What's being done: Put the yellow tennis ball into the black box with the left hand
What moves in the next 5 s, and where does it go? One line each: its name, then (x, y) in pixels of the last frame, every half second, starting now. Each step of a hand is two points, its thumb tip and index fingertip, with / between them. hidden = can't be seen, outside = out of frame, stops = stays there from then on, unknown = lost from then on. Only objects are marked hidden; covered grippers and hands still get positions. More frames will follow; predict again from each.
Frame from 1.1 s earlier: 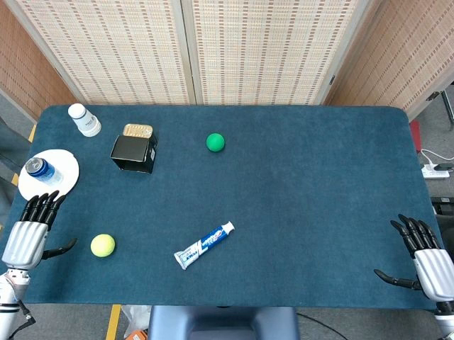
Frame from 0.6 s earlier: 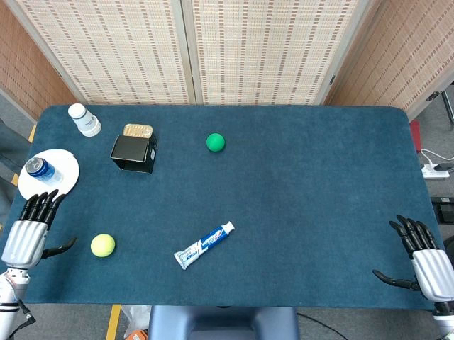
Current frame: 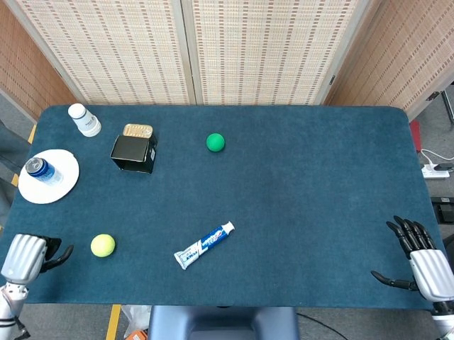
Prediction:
yellow tennis ball: (103, 245) (103, 245) (103, 245) (103, 245) (106, 237) (109, 223) (111, 208) (112, 199) (116, 188) (125, 170) (134, 157)
left robot hand: (72, 246)/(54, 248) (69, 280)/(64, 279) (95, 275)/(90, 274) (102, 267)/(97, 266) (110, 258)/(104, 257) (116, 242)/(110, 242) (119, 226)/(114, 226) (118, 214)/(113, 214) (118, 202)/(113, 202) (119, 200)/(114, 197) (125, 194)/(124, 181)
right robot hand: (371, 271)/(387, 222) (377, 273)/(394, 223) (380, 273)/(398, 223) (379, 274)/(397, 223) (379, 274)/(397, 223) (380, 272)/(397, 222) (381, 270)/(399, 221) (379, 269)/(397, 221) (375, 267)/(393, 219) (372, 267)/(389, 219) (371, 266)/(388, 218)

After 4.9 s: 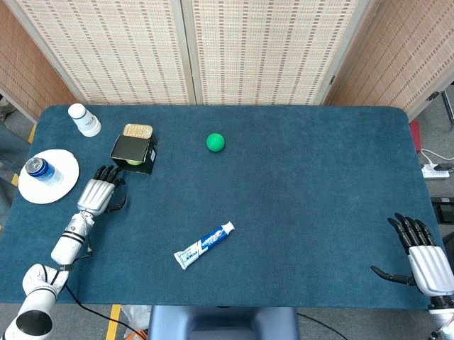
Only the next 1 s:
left robot hand: (126, 193)/(124, 181) (125, 195)/(125, 181) (99, 208)/(97, 191)

